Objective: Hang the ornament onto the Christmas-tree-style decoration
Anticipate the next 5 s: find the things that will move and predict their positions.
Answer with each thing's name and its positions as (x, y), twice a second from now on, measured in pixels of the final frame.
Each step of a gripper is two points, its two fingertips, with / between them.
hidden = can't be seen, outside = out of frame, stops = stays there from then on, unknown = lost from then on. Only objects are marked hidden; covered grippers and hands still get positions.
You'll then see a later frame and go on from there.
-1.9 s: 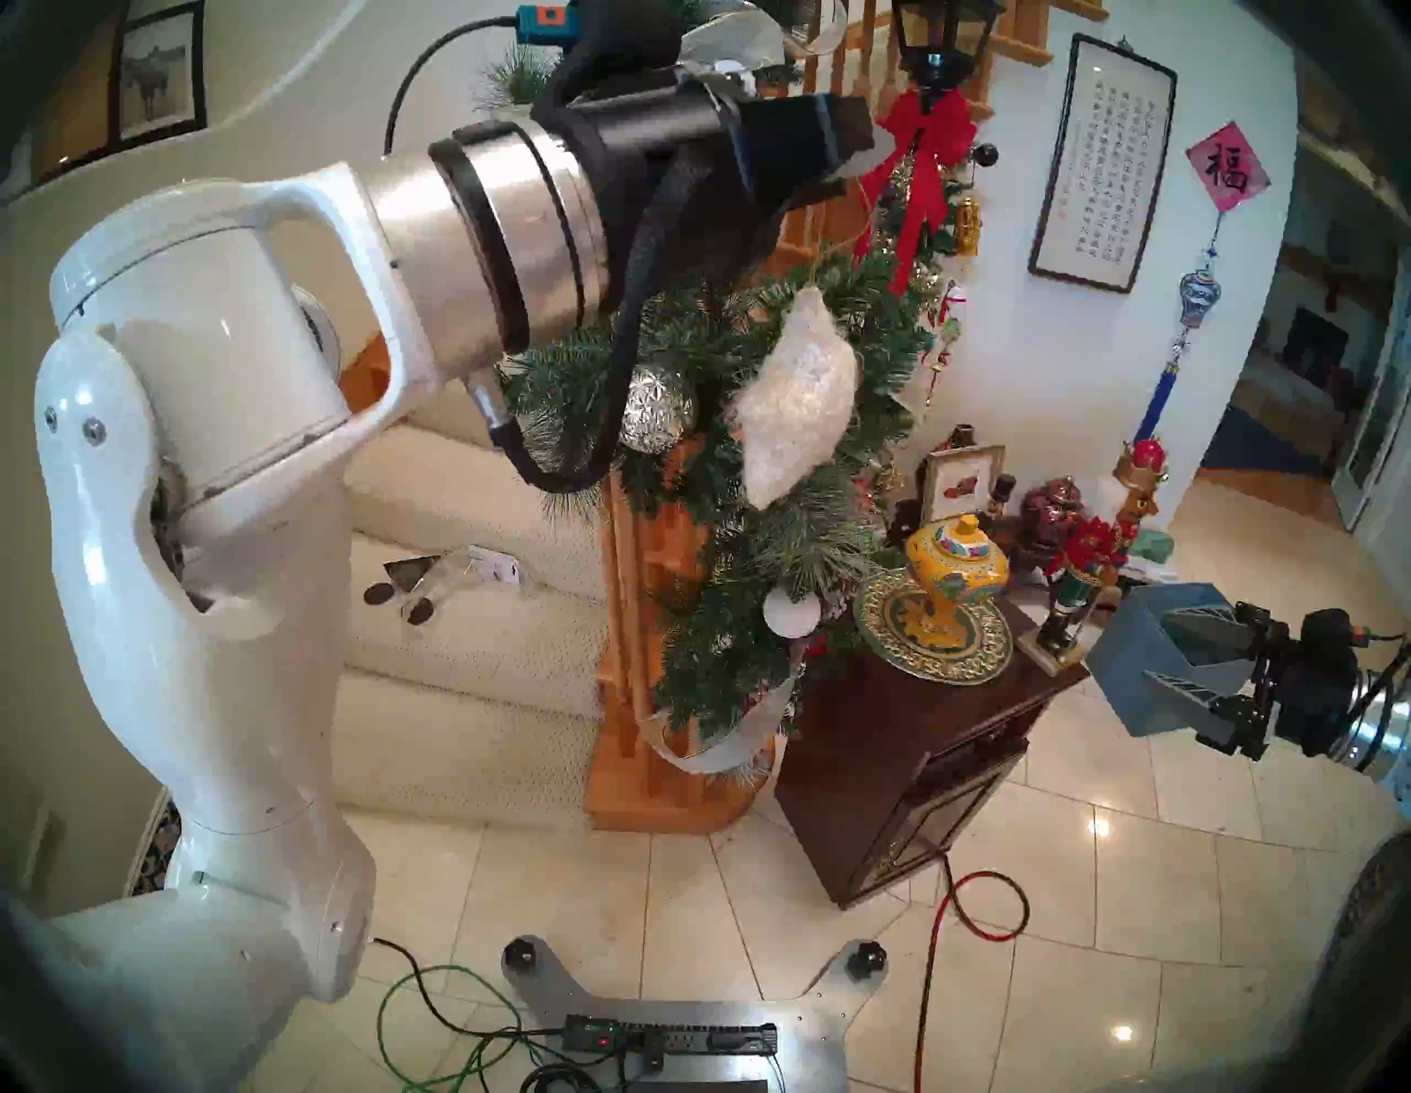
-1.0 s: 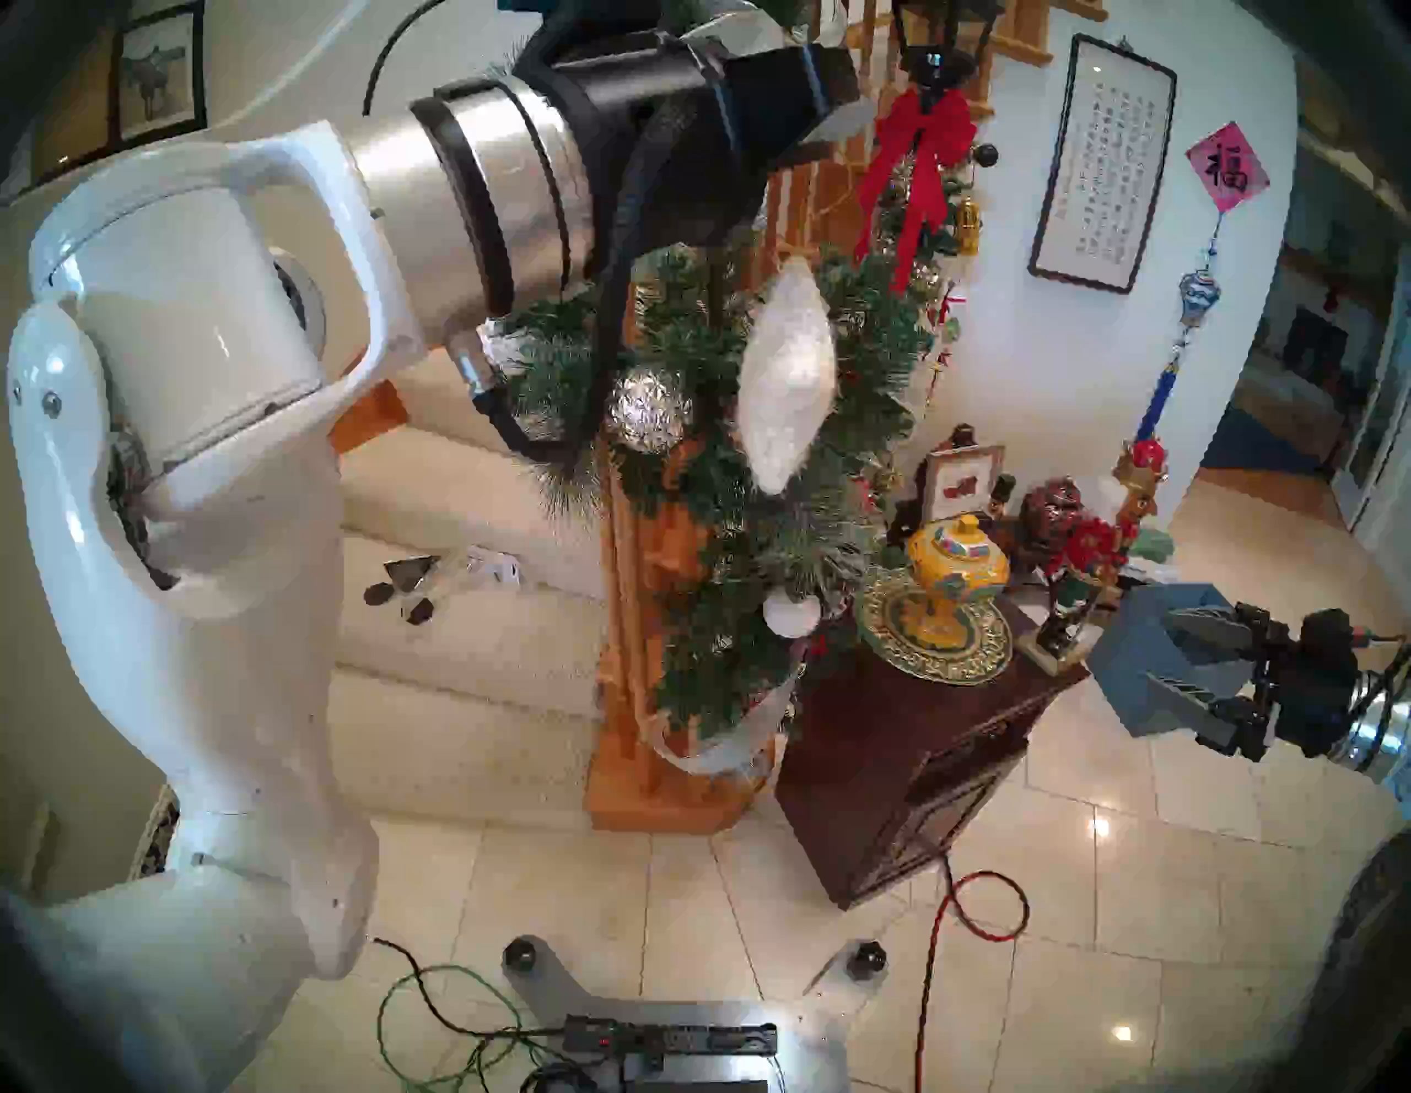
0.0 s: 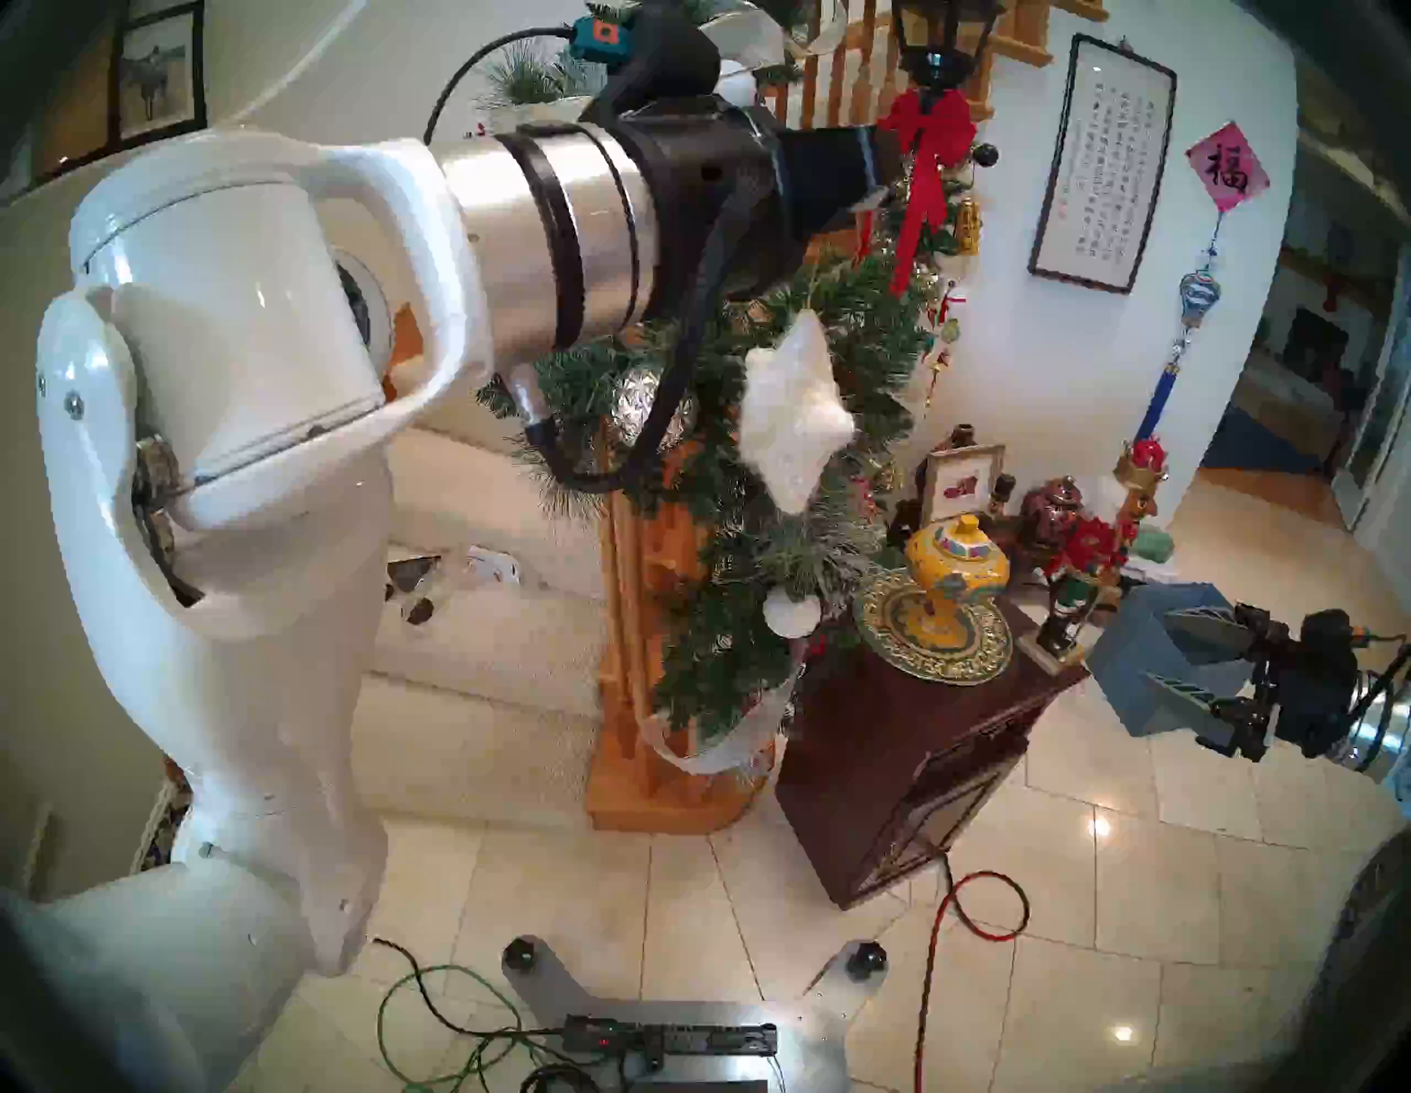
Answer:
white fluffy star ornament: (794, 412) (787, 406) (780, 400) (801, 397) (761, 391) (741, 395) (733, 404) (748, 428) (782, 459) (795, 464) (806, 459)
robot's left gripper: (833, 188)/(838, 187) (799, 179)/(803, 177) (806, 167)/(810, 165) (826, 178)/(830, 176) (791, 162)/(795, 160) (771, 173)/(775, 171) (764, 185)/(768, 183) (783, 216)/(788, 215) (837, 280)/(841, 279) (849, 307)/(853, 306) (868, 322)/(872, 321)

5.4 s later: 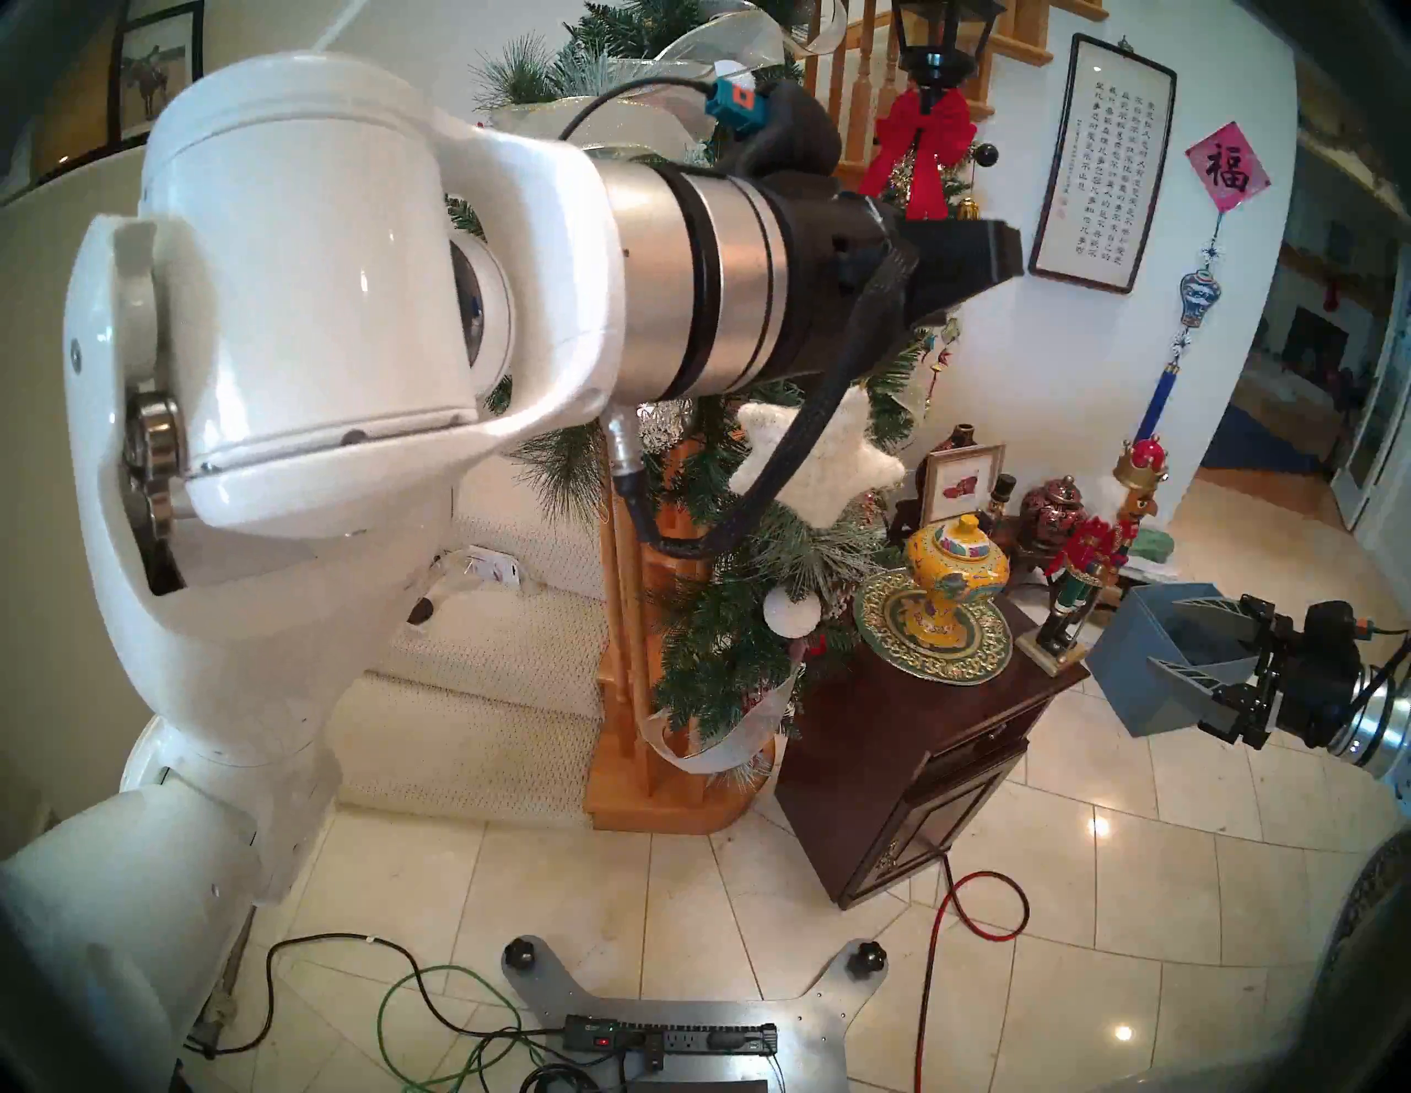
white fluffy star ornament: (816, 454) (983, 454) (946, 477) (908, 501) (871, 524) (769, 560) (766, 604) (767, 623) (732, 587) stops
robot's left gripper: (916, 290)/(921, 289) (992, 172)/(998, 170) (1021, 111)/(1028, 109) (990, 145)/(996, 142) (902, 275)/(907, 273) (819, 387)/(823, 385) (790, 436)/(794, 434) (769, 453)/(774, 451) (747, 410)/(751, 408) (755, 427)/(759, 426) (765, 423)/(769, 422)

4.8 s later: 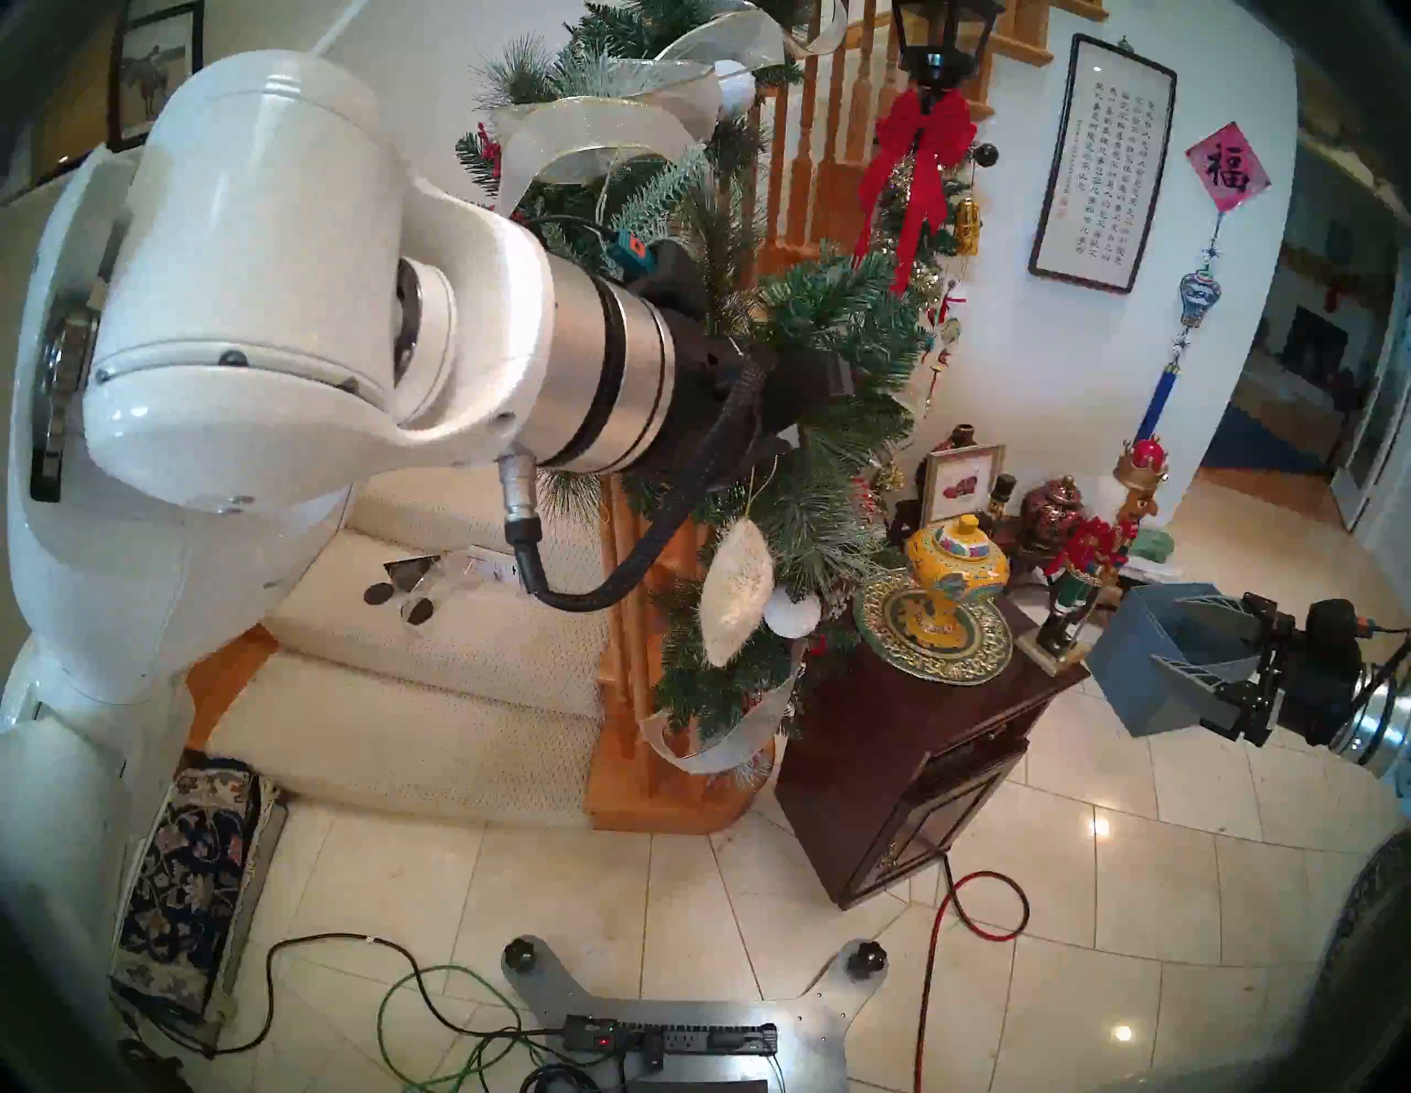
white fluffy star ornament: (736, 591) (743, 566) (737, 553) (740, 562) (736, 572) (739, 574) (743, 574) (743, 570) (743, 567) (748, 565) (745, 581)
robot's left gripper: (762, 430)/(767, 429) (761, 399)/(765, 398) (764, 378)/(768, 376) (769, 389)/(773, 388) (769, 404)/(773, 403) (761, 395)/(781, 390) (758, 392)/(788, 383) (758, 387)/(784, 379) (765, 382)/(769, 380) (756, 380)/(761, 379) (766, 409)/(770, 408)

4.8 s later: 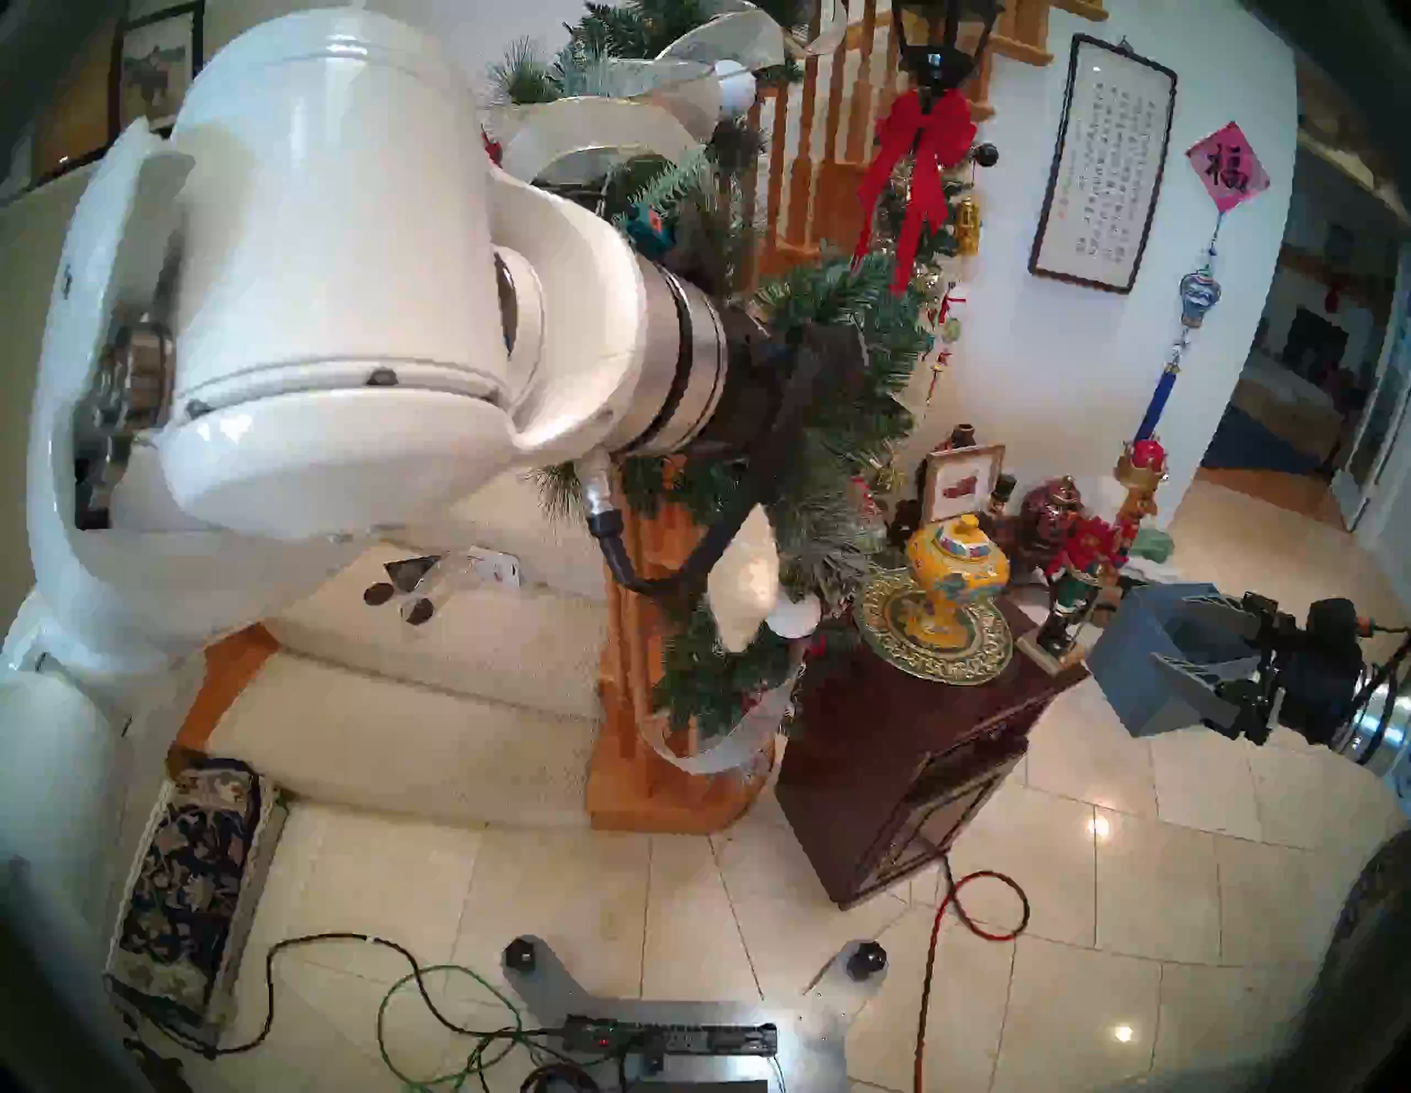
white fluffy star ornament: (743, 575) (741, 581) (717, 561) (718, 554) (718, 540) (728, 540) (740, 551) stops
robot's left gripper: (763, 397)/(768, 395) (756, 406)/(760, 405) (740, 379)/(744, 378) (748, 369)/(752, 368) (745, 352)/(749, 351) (765, 351)/(770, 350) (783, 366)/(787, 365) (780, 367)/(784, 366) (772, 371)/(777, 370) (764, 378)/(768, 377) (775, 383)/(779, 382)

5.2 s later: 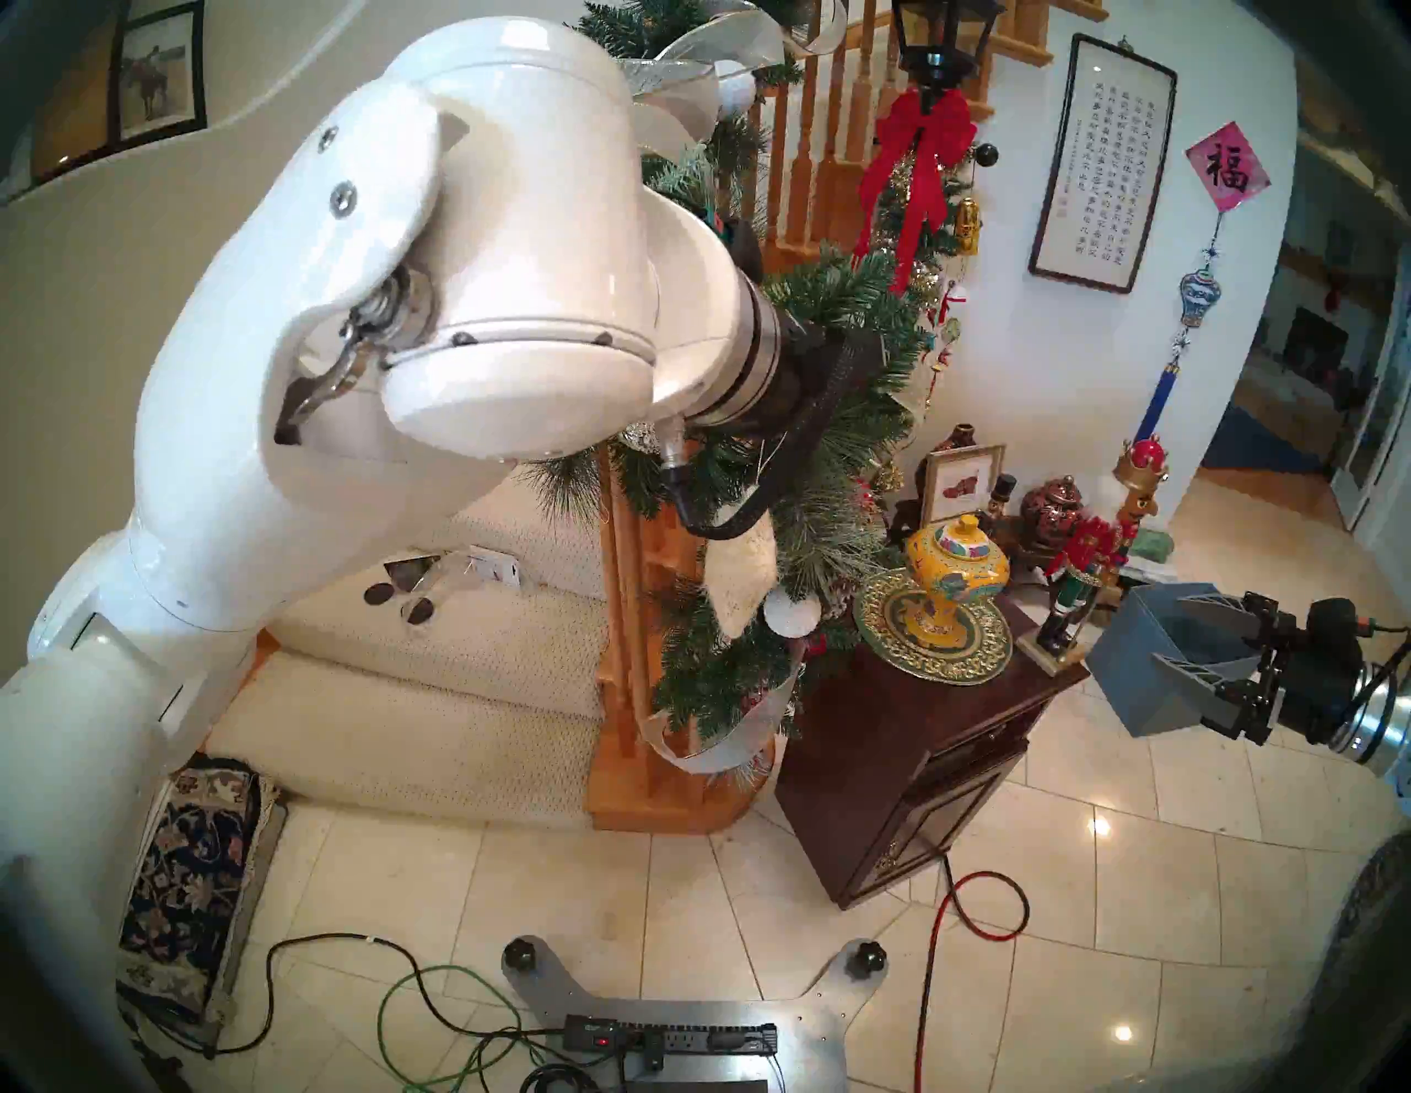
white fluffy star ornament: (741, 564) (744, 563) (747, 559) (748, 553) (750, 544) (740, 539) (730, 533) (717, 533) stops
robot's left gripper: (785, 385)/(789, 384) (799, 386)/(803, 386) (805, 383)/(809, 382) (805, 379)/(809, 378) (792, 363)/(796, 363) (772, 346)/(776, 346) (733, 353)/(737, 353) (712, 364)/(716, 363) stops

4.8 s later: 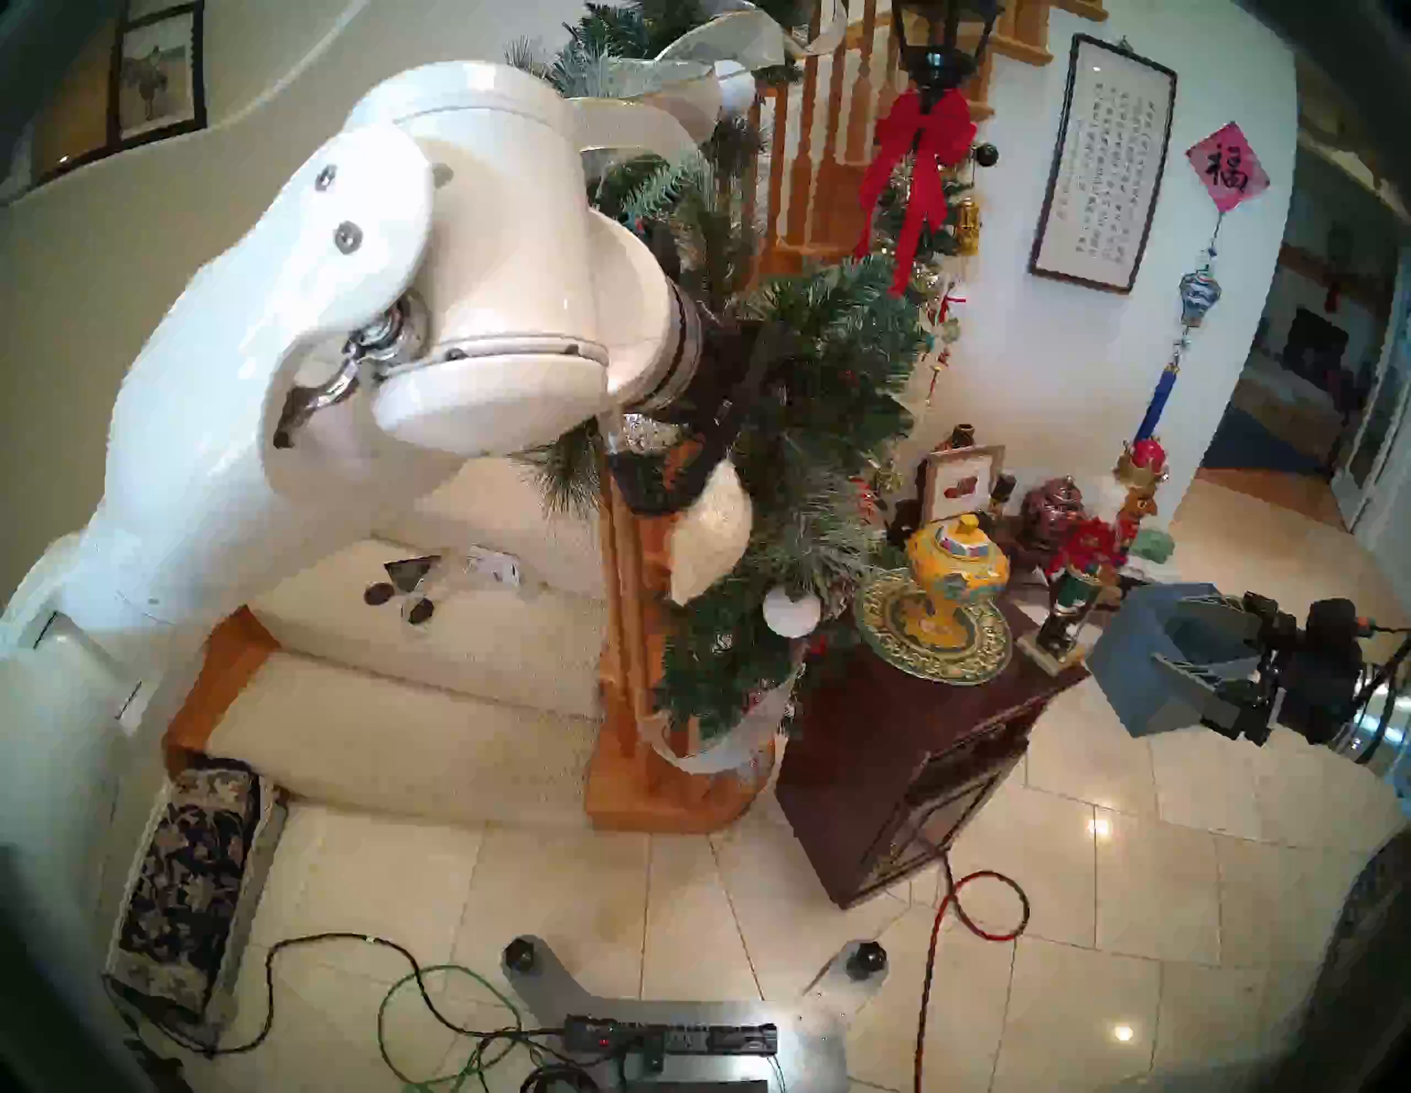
white fluffy star ornament: (710, 531) (714, 544) (714, 544) (714, 544) (715, 545) (716, 548) (717, 551) (721, 570) stops
robot's left gripper: (701, 371)/(705, 370) (724, 379)/(728, 378) (737, 389)/(741, 388) (737, 377)/(741, 376) (757, 370)/(761, 369) (748, 375)/(751, 374) (746, 372)/(750, 371) (730, 374)/(780, 359) (708, 382)/(805, 352) (723, 401)/(828, 370) (704, 429)/(816, 395)

